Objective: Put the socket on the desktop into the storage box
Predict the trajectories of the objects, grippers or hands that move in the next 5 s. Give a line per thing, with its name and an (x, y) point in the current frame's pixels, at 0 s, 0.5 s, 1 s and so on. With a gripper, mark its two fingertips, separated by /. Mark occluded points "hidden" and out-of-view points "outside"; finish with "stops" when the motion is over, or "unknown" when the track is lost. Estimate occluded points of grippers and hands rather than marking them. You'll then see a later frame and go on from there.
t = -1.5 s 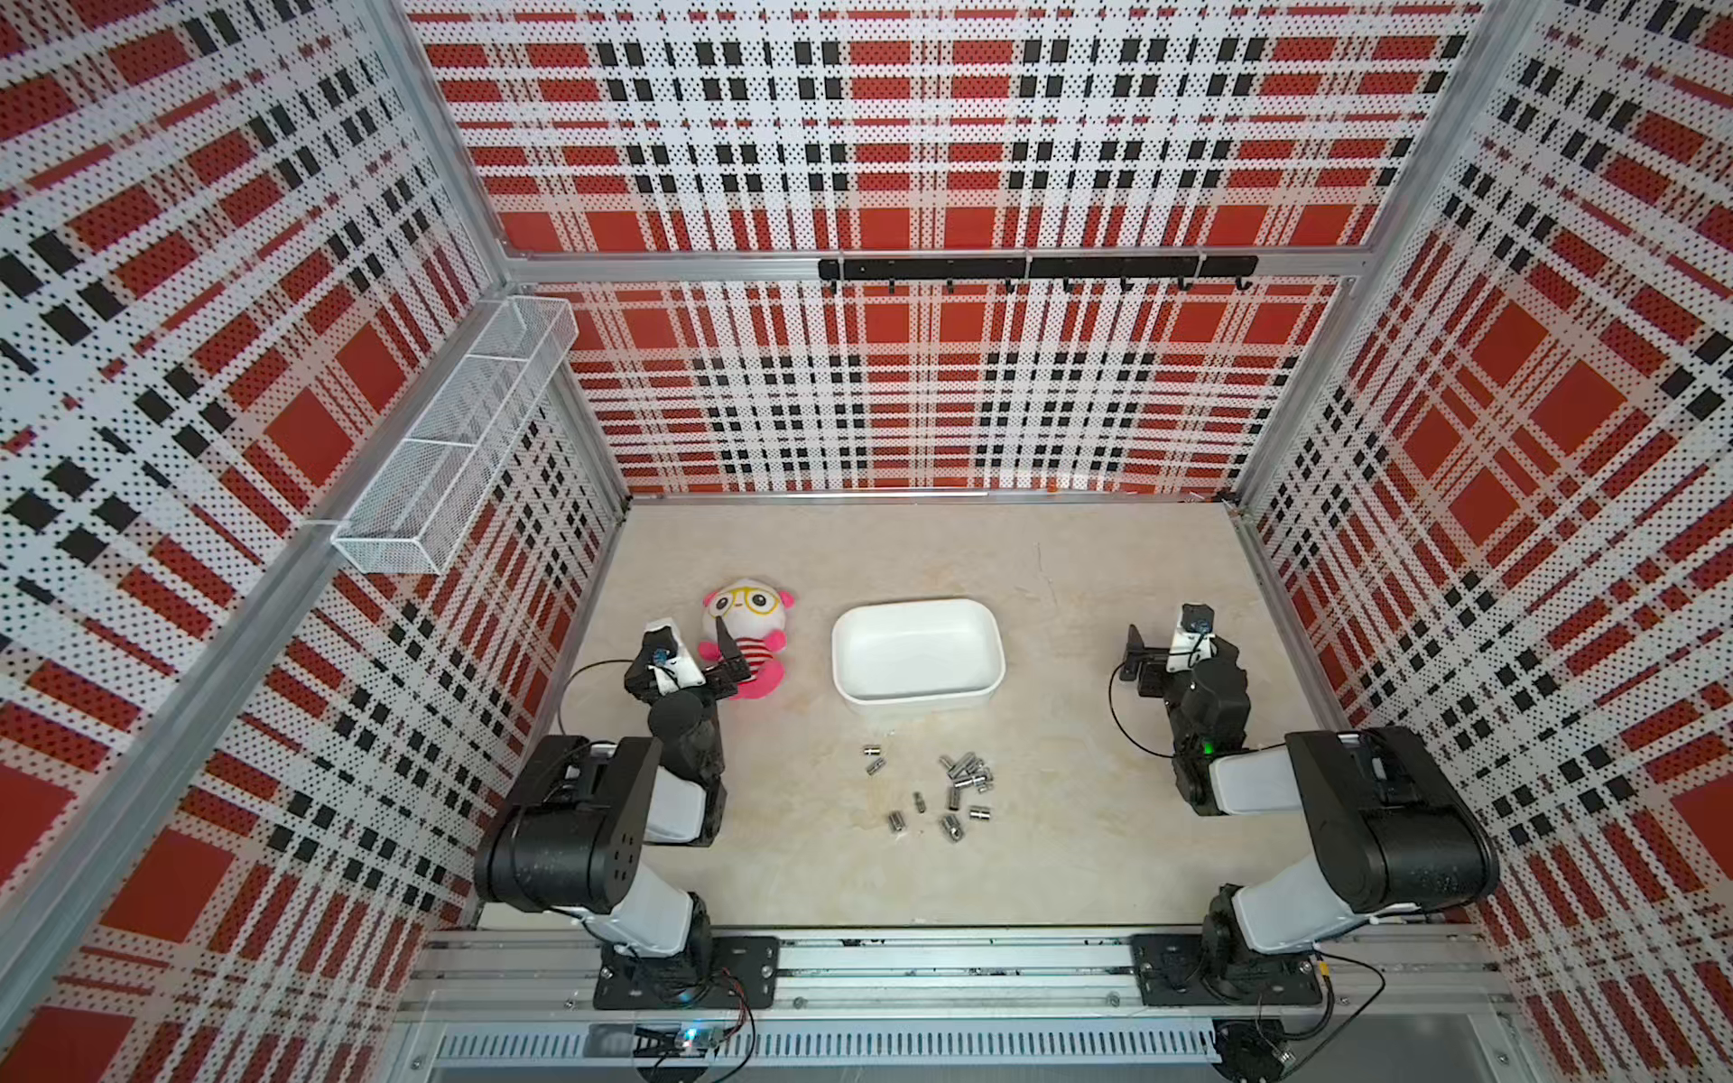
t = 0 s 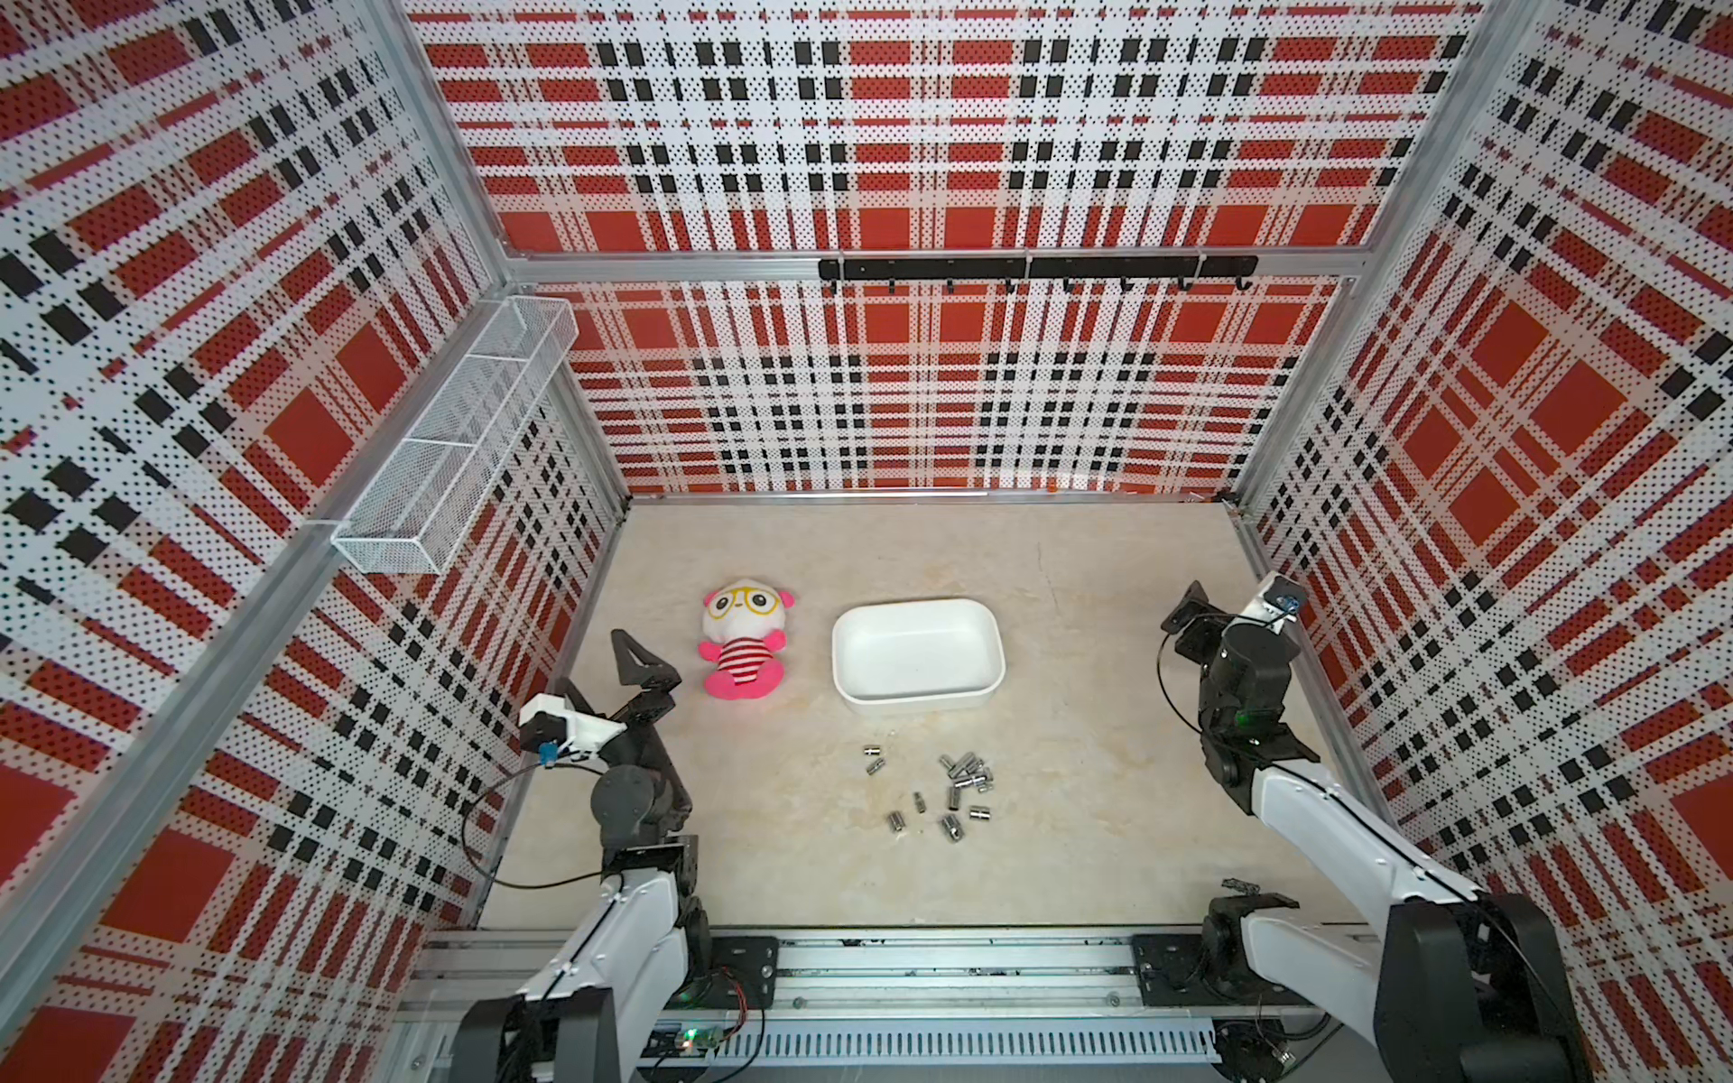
robot's left gripper: (567, 678)/(623, 632) (715, 616)/(778, 607) (841, 603)/(901, 609) (863, 695)/(910, 703) (857, 717)/(899, 723) (863, 724)/(905, 732) (832, 712)/(876, 714) (833, 718)/(876, 721) (830, 719)/(873, 721) (829, 716)/(873, 717) (824, 707)/(868, 707)
robot's right gripper: (1194, 584)/(1260, 618) (1170, 591)/(1231, 622) (1053, 602)/(1104, 600) (972, 722)/(993, 709) (953, 756)/(969, 745) (941, 763)/(957, 750) (940, 771)/(955, 759) (935, 768)/(948, 757) (933, 769)/(946, 758) (934, 767)/(945, 757) (943, 735)/(952, 729)

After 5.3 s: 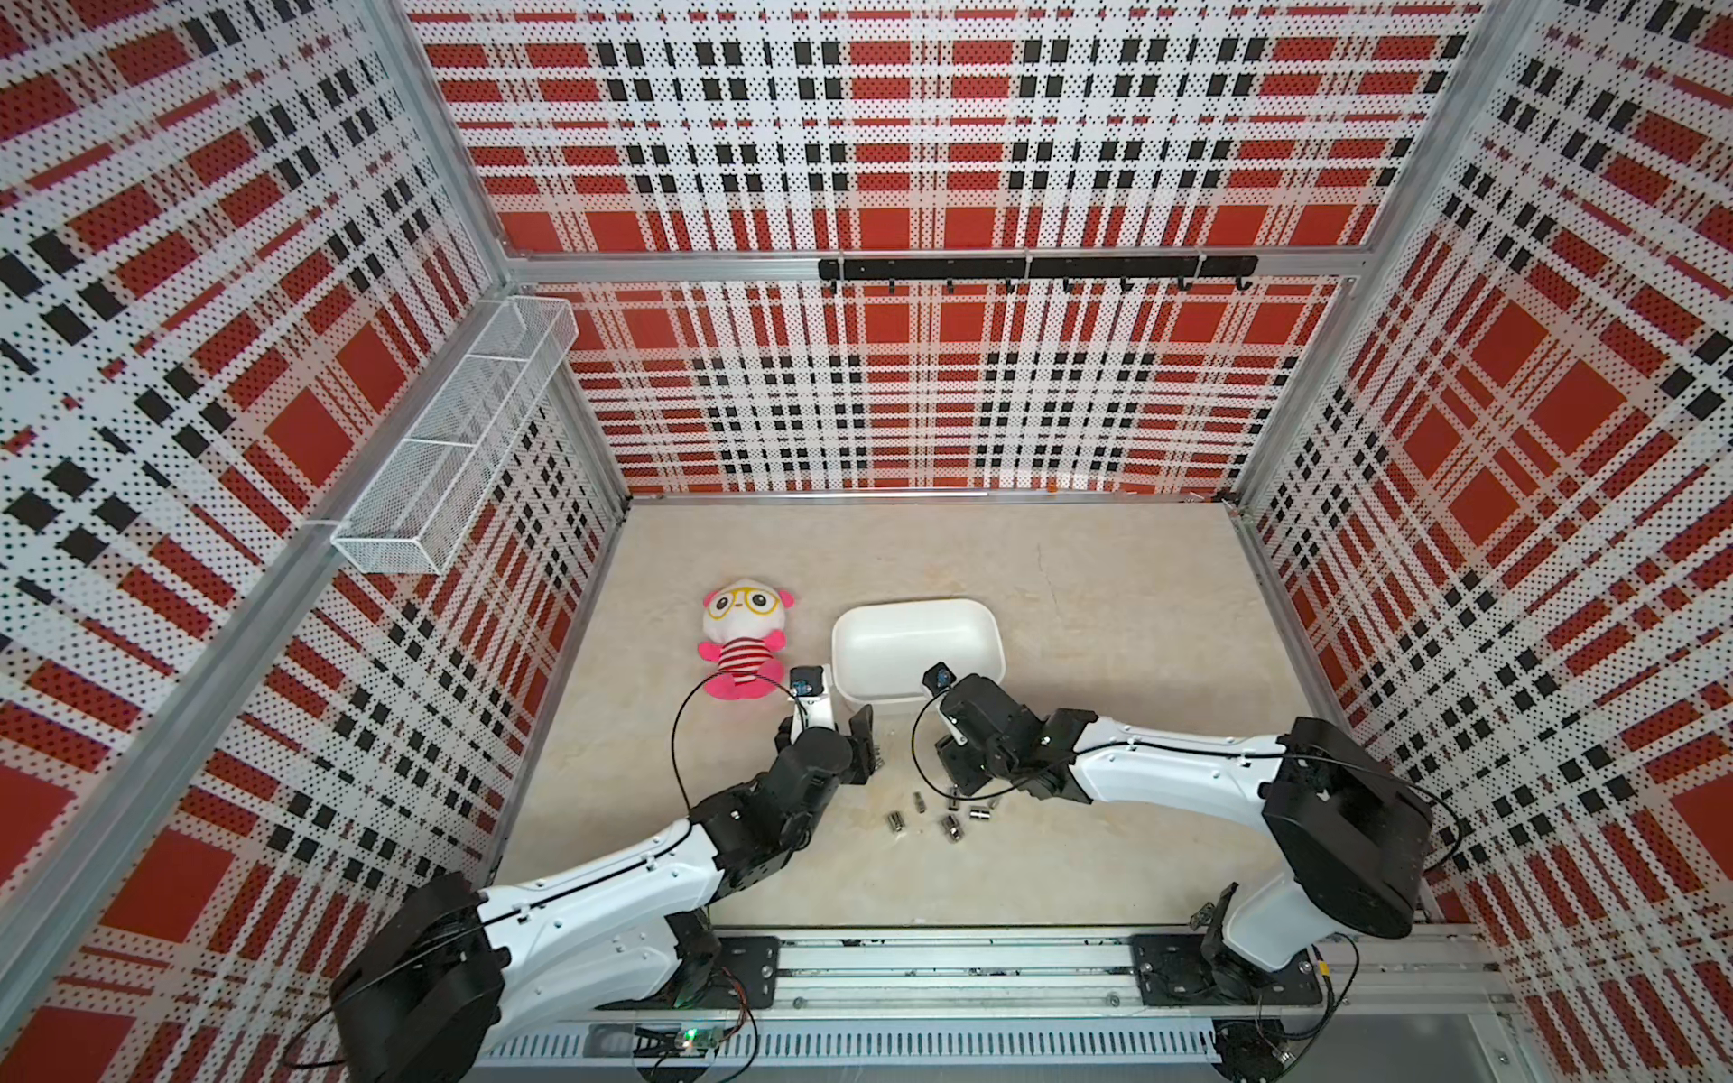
robot's left gripper: (825, 710)/(869, 710) (826, 711)/(869, 711) (825, 707)/(869, 707) (825, 707)/(869, 707) (825, 707)/(869, 707) (825, 707)/(869, 707) (824, 708)/(868, 708) (824, 708)/(868, 709) (825, 710)/(869, 710) (827, 711)/(871, 712) (853, 723)/(897, 731)
robot's right gripper: (940, 754)/(961, 737) (936, 763)/(954, 748) (937, 770)/(954, 756) (937, 771)/(951, 758) (940, 766)/(948, 759) (941, 760)/(948, 753) (933, 707)/(941, 701) (921, 631)/(929, 628) (918, 655)/(938, 647) (947, 667)/(973, 656) (1004, 783)/(1032, 770)

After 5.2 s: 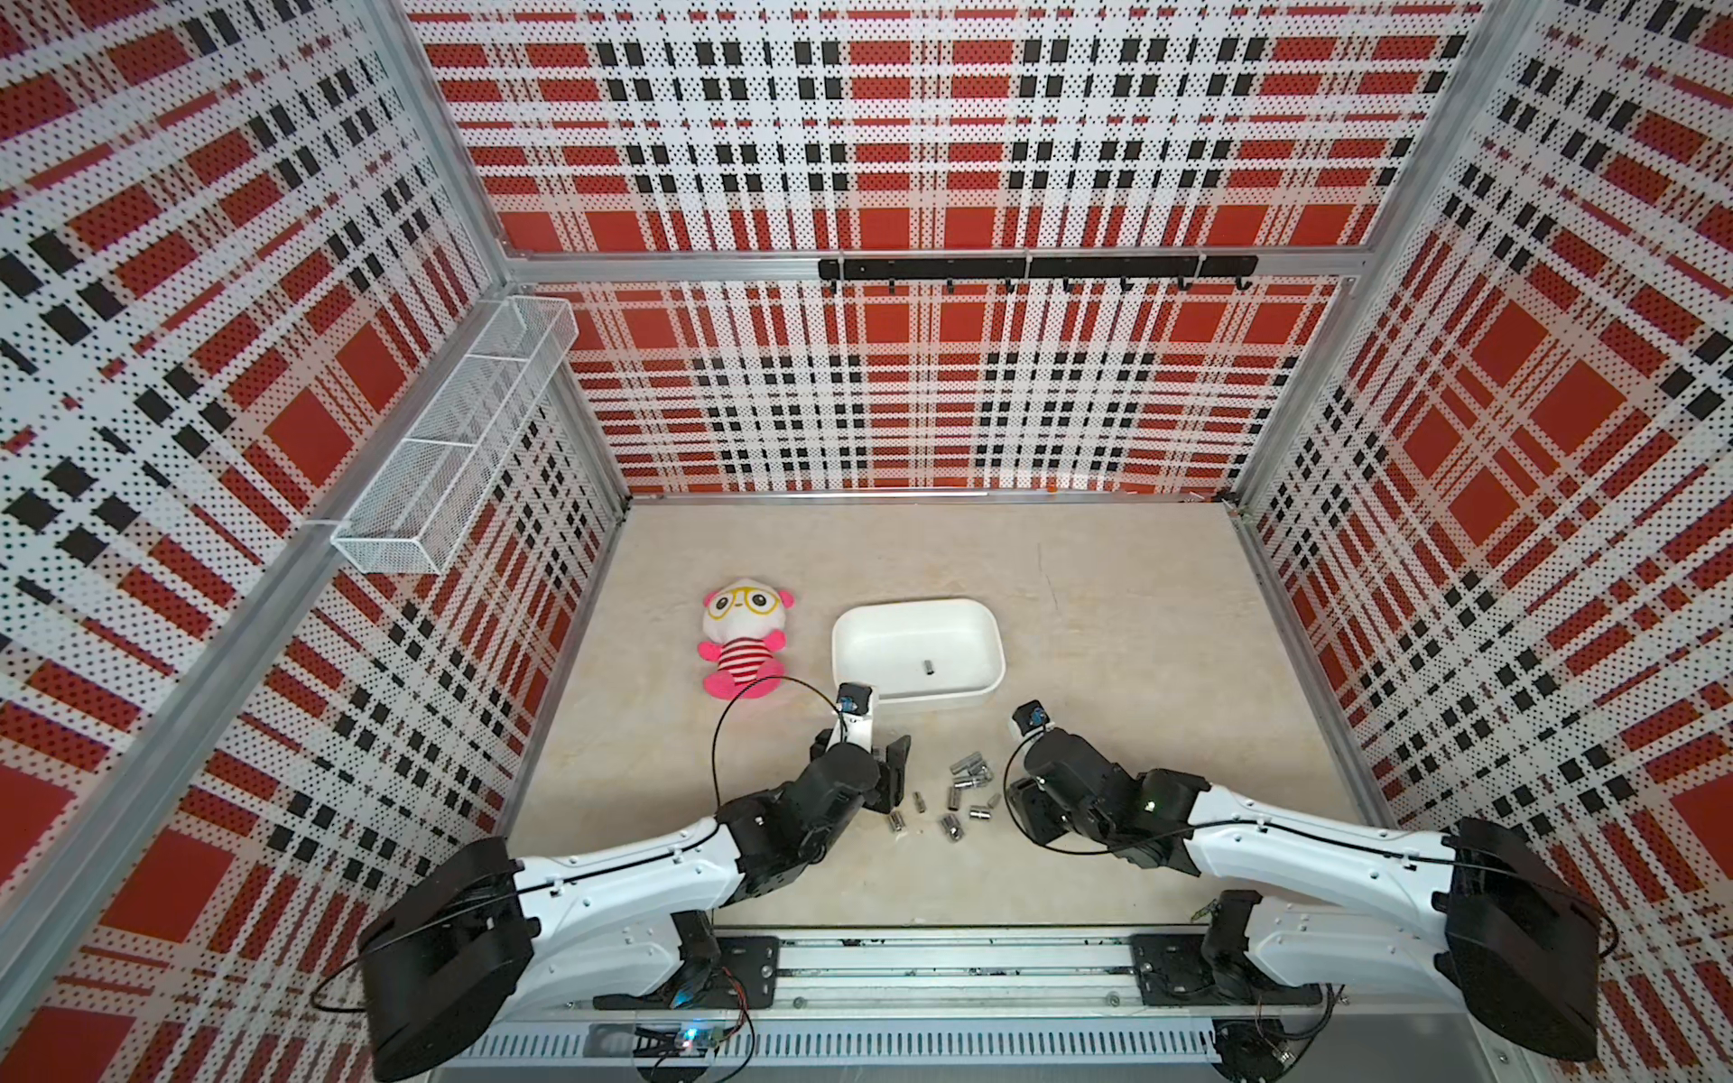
robot's right gripper: (1008, 796)/(1036, 783) (996, 813)/(1018, 800) (994, 819)/(1017, 804) (988, 817)/(1012, 802) stops

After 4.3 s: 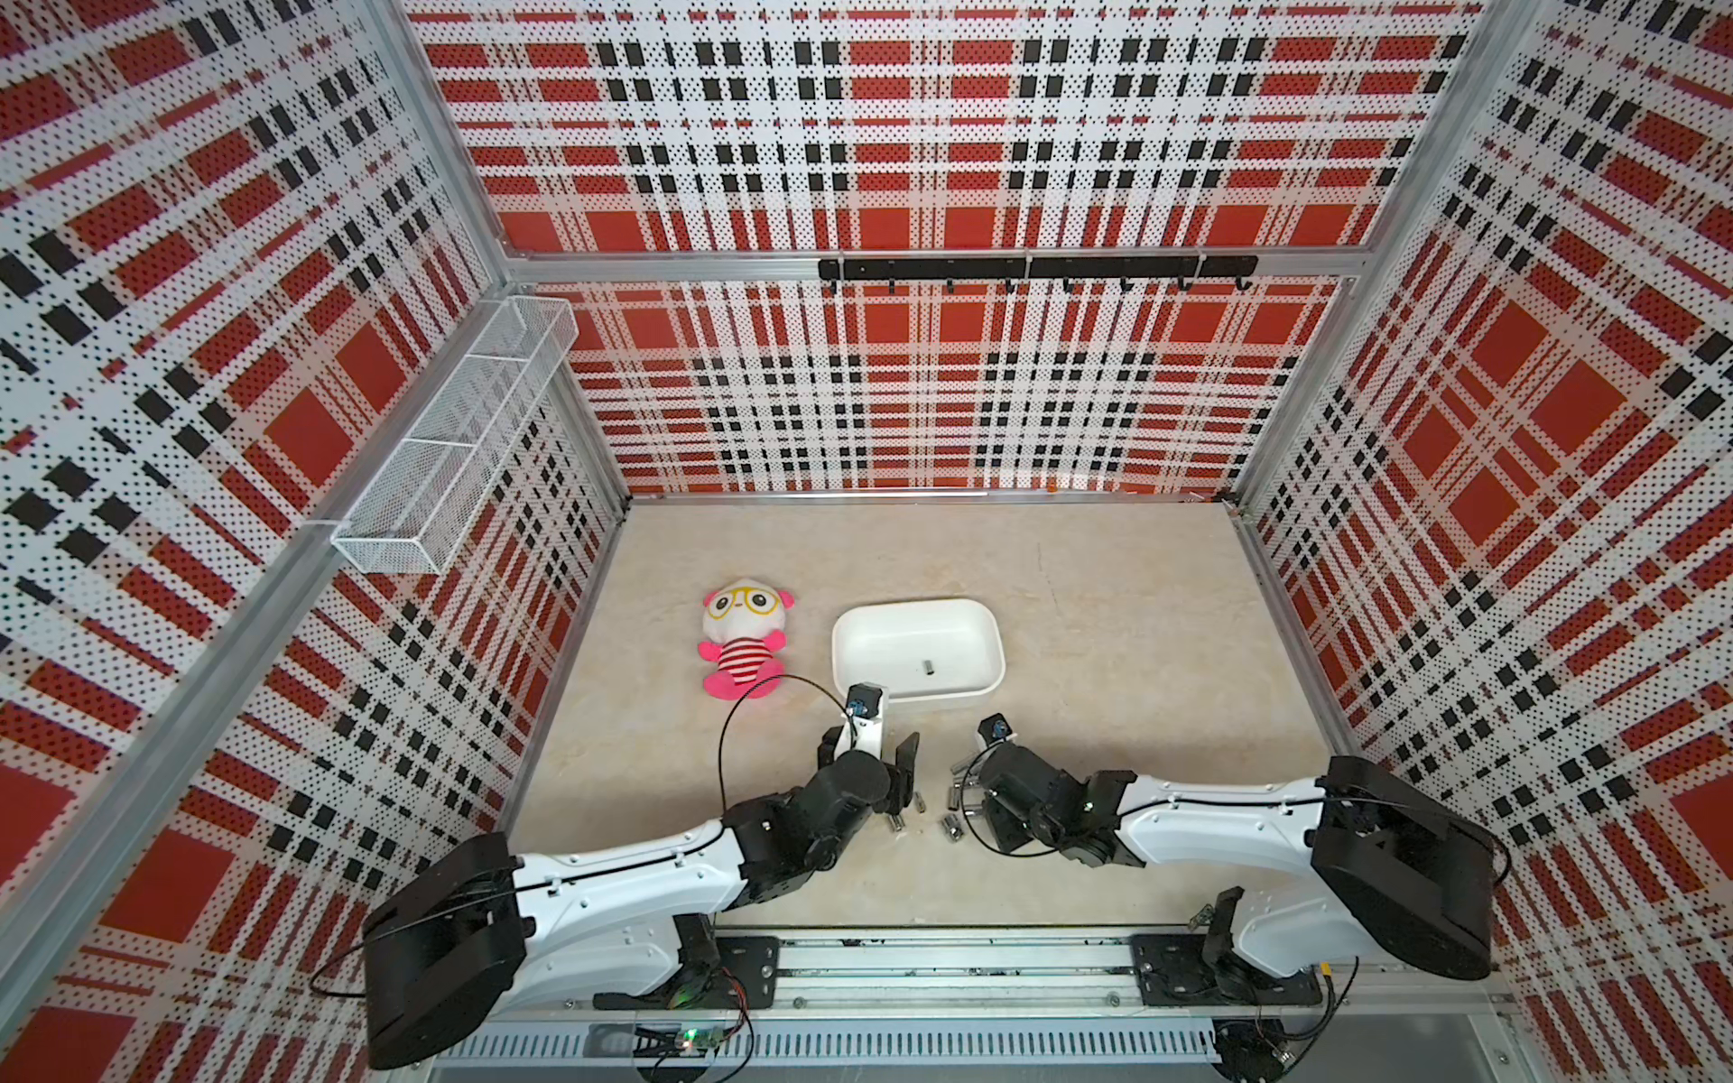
robot's right gripper: (988, 807)/(1004, 799) (989, 805)/(1002, 799) (992, 806)/(1003, 800) (996, 804)/(1008, 798) (965, 709)/(977, 704) (934, 649)/(946, 645) (924, 652)/(950, 645) (983, 687)/(1011, 678) (998, 771)/(1020, 761) (990, 774)/(1009, 765) (984, 773)/(1003, 764)

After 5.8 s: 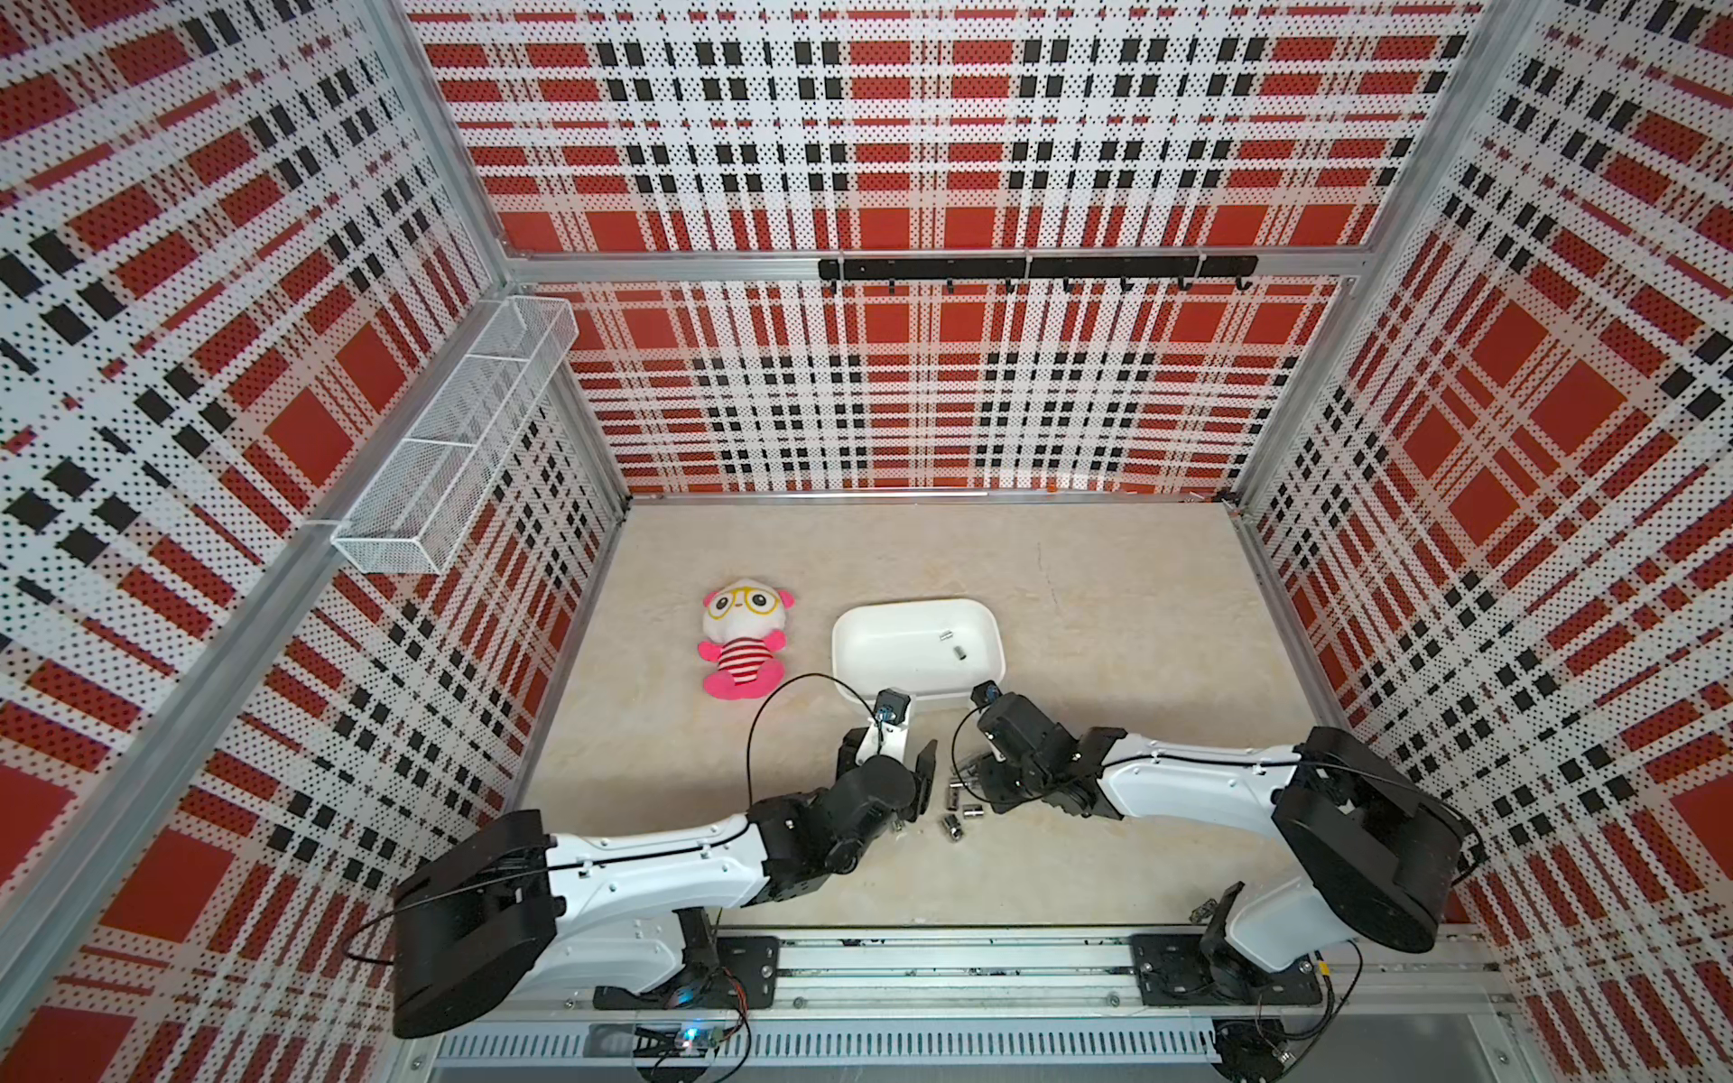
robot's left gripper: (889, 729)/(935, 746) (889, 728)/(934, 746) (886, 726)/(932, 743) (876, 724)/(923, 739) (861, 718)/(909, 730) (830, 704)/(877, 708) (828, 712)/(873, 716) (841, 717)/(883, 722) (887, 732)/(929, 748) (917, 739)/(947, 755) (954, 728)/(978, 742)
robot's right gripper: (980, 776)/(998, 767) (983, 778)/(1000, 770) (985, 776)/(998, 769) (989, 774)/(997, 770) (1002, 774)/(1009, 770) (956, 669)/(964, 666) (921, 649)/(931, 646) (930, 663)/(950, 657) (1012, 731)/(1039, 721) (993, 750)/(1014, 741) (1066, 708)/(1105, 707)

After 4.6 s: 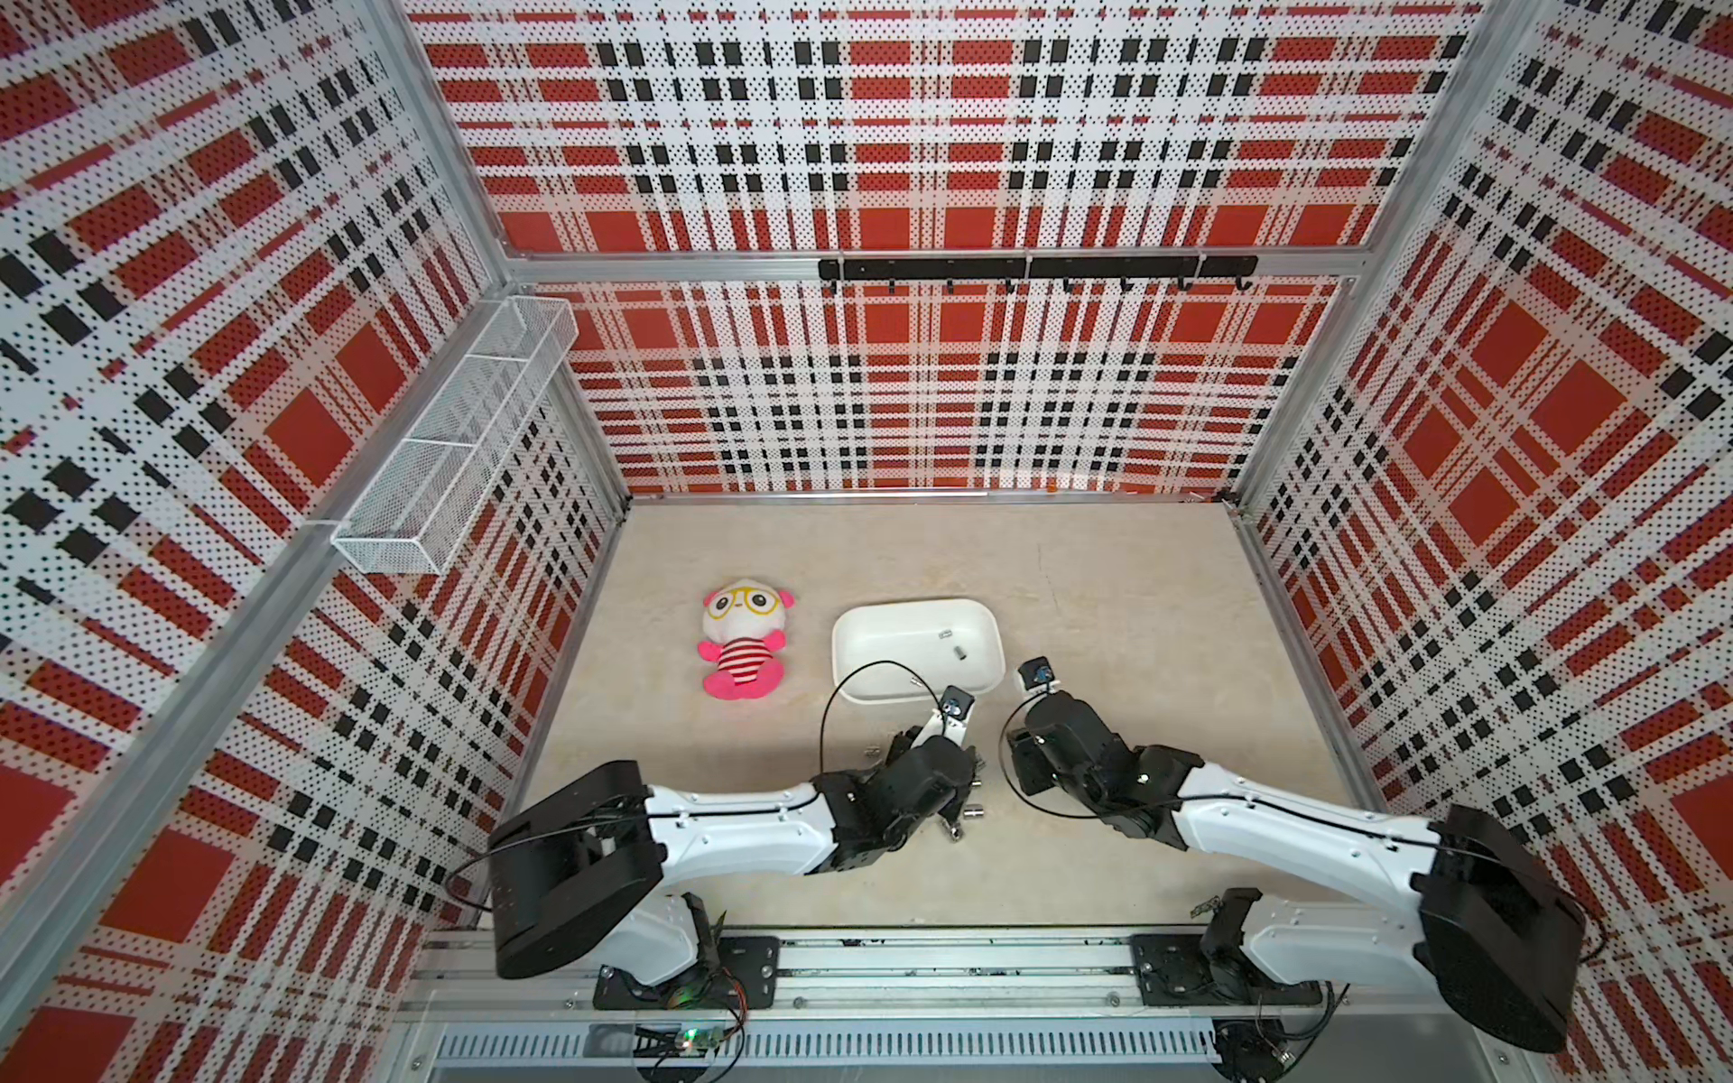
robot's left gripper: (943, 736)/(971, 753) (942, 729)/(966, 742) (958, 745)/(978, 759) (956, 748)/(975, 761) (953, 746)/(971, 758) (946, 744)/(958, 752) (939, 742)/(957, 754) (935, 749)/(948, 757) (933, 749)/(941, 753) (947, 711)/(955, 715) (901, 646)/(909, 647)
robot's right gripper: (1008, 738)/(1032, 729) (1075, 707)/(1115, 707) (1081, 709)/(1121, 710) (1080, 710)/(1121, 711) (1077, 713)/(1118, 713) (1075, 715)/(1116, 715) stops

